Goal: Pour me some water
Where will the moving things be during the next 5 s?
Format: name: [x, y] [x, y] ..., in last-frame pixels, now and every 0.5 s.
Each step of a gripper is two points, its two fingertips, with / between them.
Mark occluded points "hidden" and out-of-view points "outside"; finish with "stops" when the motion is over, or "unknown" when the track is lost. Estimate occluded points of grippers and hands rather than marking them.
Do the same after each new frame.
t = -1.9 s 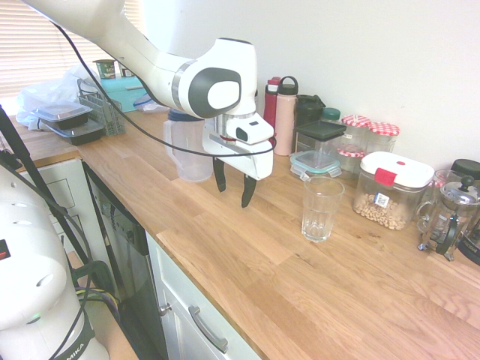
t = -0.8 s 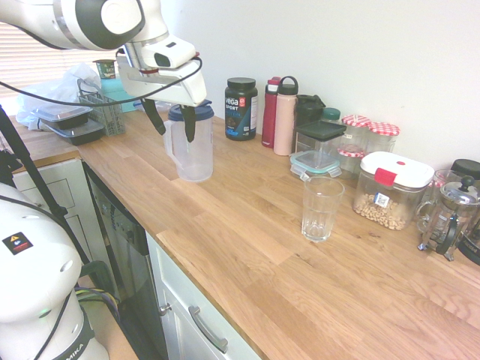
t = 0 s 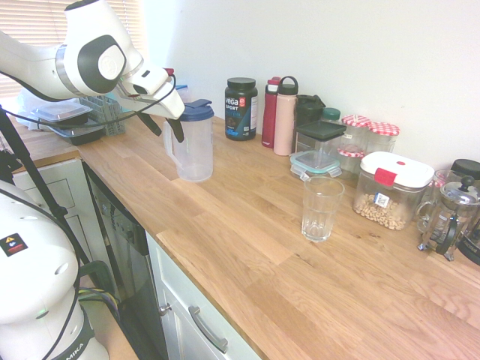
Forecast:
clear plastic pitcher with blue lid: [191, 142] [191, 142] [196, 139] [201, 139] [203, 123] [236, 140] [272, 156] [309, 173] [346, 189] [343, 196] [341, 204]
gripper: [180, 137]/[158, 131] [184, 137]/[168, 132] [185, 137]/[178, 135] [187, 136]/[185, 136] [188, 119]/[186, 118] [217, 134]/[214, 133] [261, 159]/[257, 158] [338, 161]/[333, 160] [351, 158]/[346, 158] [343, 161]/[339, 161] [342, 165]/[337, 166]

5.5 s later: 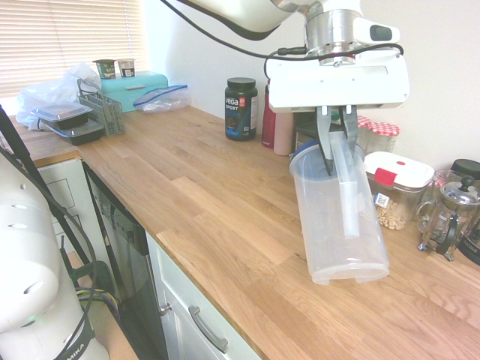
clear plastic pitcher with blue lid: [339, 211] [354, 190] [358, 203] [311, 183] [256, 157] [201, 132] [196, 126] [195, 122] [202, 122] [212, 130] [221, 139]
gripper: [338, 165]/[334, 165] [350, 151]/[344, 151] [355, 181]/[350, 179] [312, 175]/[308, 173] [230, 149]/[228, 148] [177, 123]/[175, 123] [178, 115]/[176, 115] [176, 113]/[174, 112] [184, 114]/[182, 113] [199, 125]/[197, 125] [203, 132]/[202, 131]

